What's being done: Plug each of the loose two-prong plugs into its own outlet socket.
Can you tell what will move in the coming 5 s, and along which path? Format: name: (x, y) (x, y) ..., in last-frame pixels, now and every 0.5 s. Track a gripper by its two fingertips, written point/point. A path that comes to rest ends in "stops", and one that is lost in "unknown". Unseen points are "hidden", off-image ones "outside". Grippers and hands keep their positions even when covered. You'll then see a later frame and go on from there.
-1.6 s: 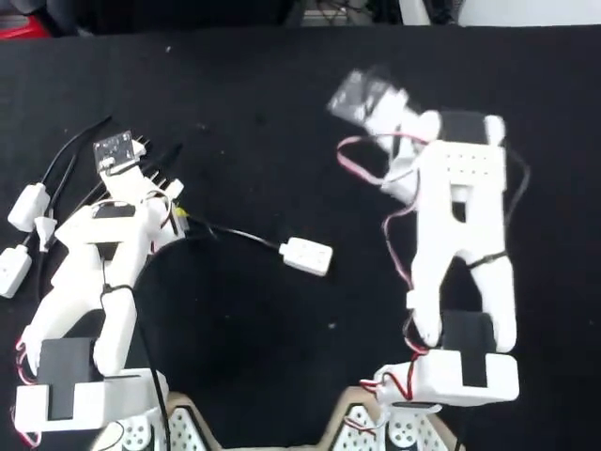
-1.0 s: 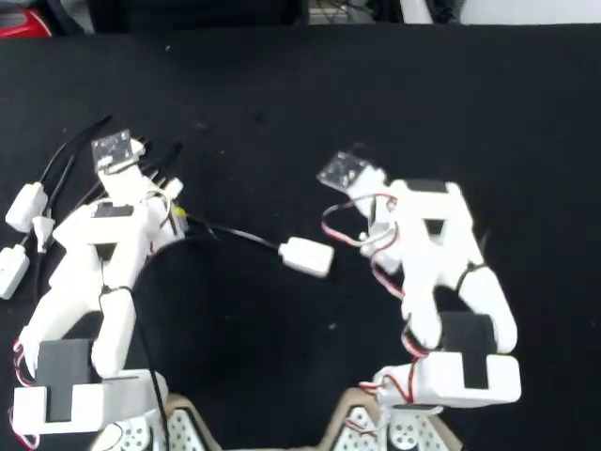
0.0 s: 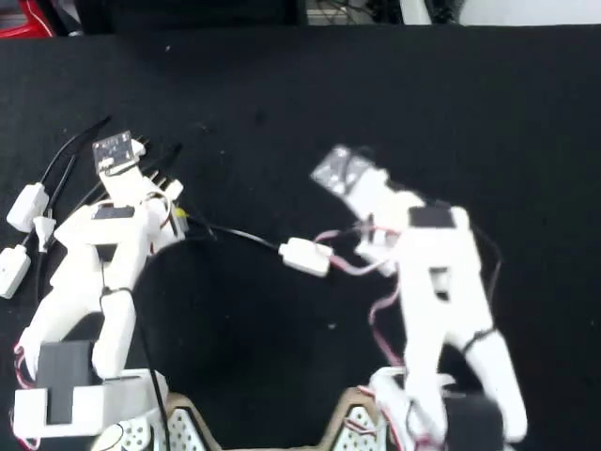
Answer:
left gripper: (182, 212)/(151, 216) (188, 212)/(154, 217) (195, 212)/(157, 218) (201, 212)/(161, 219) (203, 214)/(164, 218) (204, 214)/(165, 218) (205, 213)/(166, 216) (207, 211)/(167, 213) (205, 212)/(167, 215) (208, 206)/(173, 212) (215, 202)/(182, 211)
right gripper: (355, 233)/(366, 222) (303, 245)/(315, 232) (251, 256)/(263, 242) (199, 268)/(211, 252) (200, 268)/(213, 253) (203, 266)/(217, 252) (218, 248)/(233, 237) (244, 229)/(260, 219) (265, 234)/(282, 224) (280, 240)/(297, 229) (288, 248)/(304, 236)

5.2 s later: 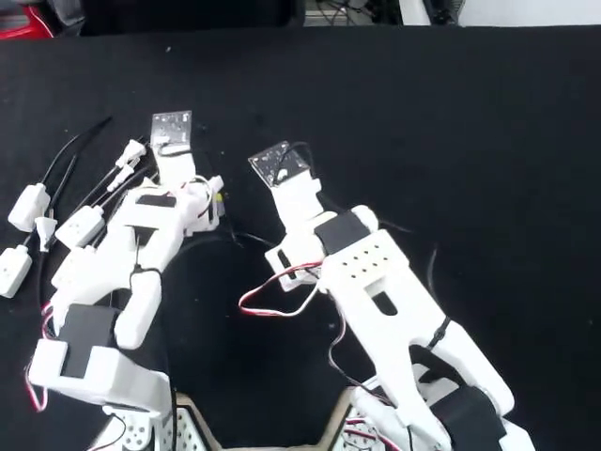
left gripper: (218, 203)/(186, 212) (222, 210)/(191, 220) (221, 231)/(192, 233) (225, 236)/(196, 236) (230, 241)/(200, 240) (236, 246)/(206, 244) stops
right gripper: (290, 252)/(307, 240) (291, 266)/(308, 249) (317, 260)/(333, 247) (324, 260)/(341, 247) (331, 259)/(348, 247) (346, 253)/(363, 243) (366, 238)/(382, 230) (379, 230)/(395, 222) (377, 245)/(393, 238) (376, 242)/(392, 235) (369, 247)/(385, 240)

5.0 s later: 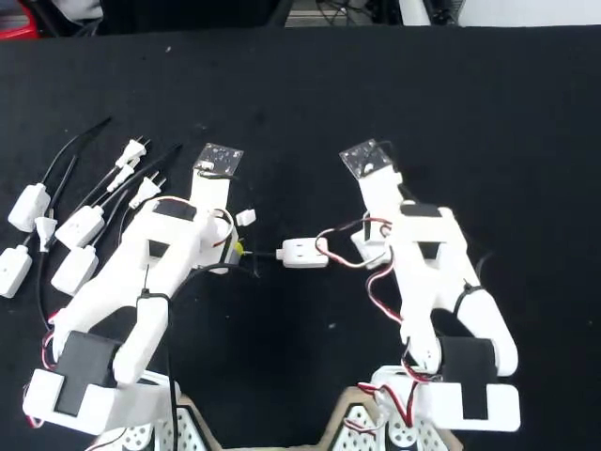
right gripper: (369, 247)/(385, 240) (382, 247)/(398, 241) (395, 248)/(412, 243) (409, 241)/(426, 238) (391, 231)/(408, 227) (393, 229)/(409, 223) (406, 236)/(422, 231) (421, 242)/(438, 238) (446, 243)/(462, 243) (448, 244)/(465, 246) (440, 243)/(456, 245)

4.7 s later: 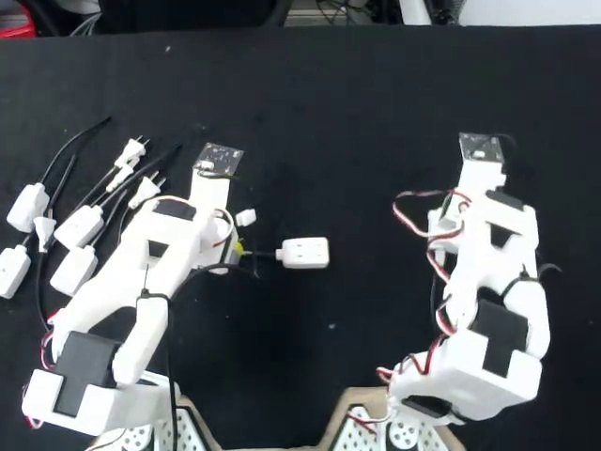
left gripper: (239, 249)/(210, 246) (239, 248)/(210, 246) (239, 247)/(210, 245) (239, 247)/(210, 245) (239, 247)/(210, 245) (235, 236)/(204, 236) (222, 212)/(187, 215) (217, 203)/(179, 207) (228, 210)/(191, 209) (234, 212)/(197, 210) (239, 215)/(203, 210)
right gripper: (443, 244)/(460, 246) (437, 243)/(454, 244) (431, 241)/(448, 241) (425, 239)/(442, 238) (419, 236)/(436, 234) (373, 222)/(390, 218) (284, 221)/(300, 211) (243, 245)/(258, 232) (226, 259)/(241, 247) stops

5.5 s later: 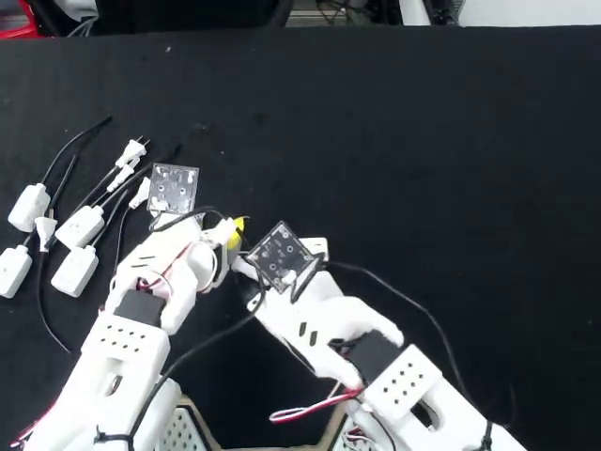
left gripper: (245, 217)/(208, 211) (240, 213)/(204, 209) (241, 217)/(205, 212) (237, 229)/(203, 222) (214, 231)/(178, 229) (195, 233)/(157, 234) (191, 232)/(153, 234) (187, 231)/(149, 233) stops
right gripper: (232, 260)/(248, 249) (229, 256)/(248, 247) (232, 256)/(251, 248) (241, 254)/(259, 245) (270, 234)/(287, 223) (294, 219)/(311, 207) (300, 227)/(316, 218) (306, 236)/(321, 230) (311, 243)/(325, 239) (309, 246)/(324, 241) (308, 248)/(323, 244)

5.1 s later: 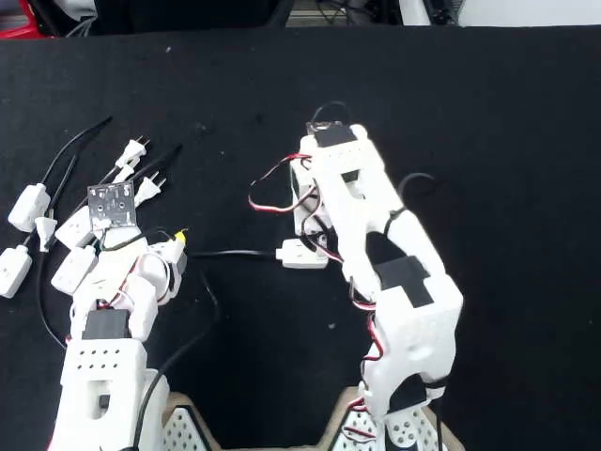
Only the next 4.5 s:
white outlet socket with black cord: (303, 253) (303, 253) (302, 253) (301, 253) (301, 253) (301, 253) (293, 258) (285, 264) hidden (368, 241)
left gripper: (184, 230)/(146, 233) (184, 230)/(146, 233) (184, 230)/(146, 233) (184, 230)/(146, 233) (177, 229)/(138, 234) (173, 229)/(135, 234) (166, 227)/(128, 233) (159, 225)/(121, 232) stops
right gripper: (308, 249)/(323, 244) (306, 236)/(321, 229) (303, 222)/(318, 214) (300, 209)/(316, 199) (251, 150)/(265, 135) (224, 195)/(231, 177) (236, 235)/(241, 217) (262, 262)/(267, 245) (299, 254)/(305, 238) (320, 239)/(328, 223)

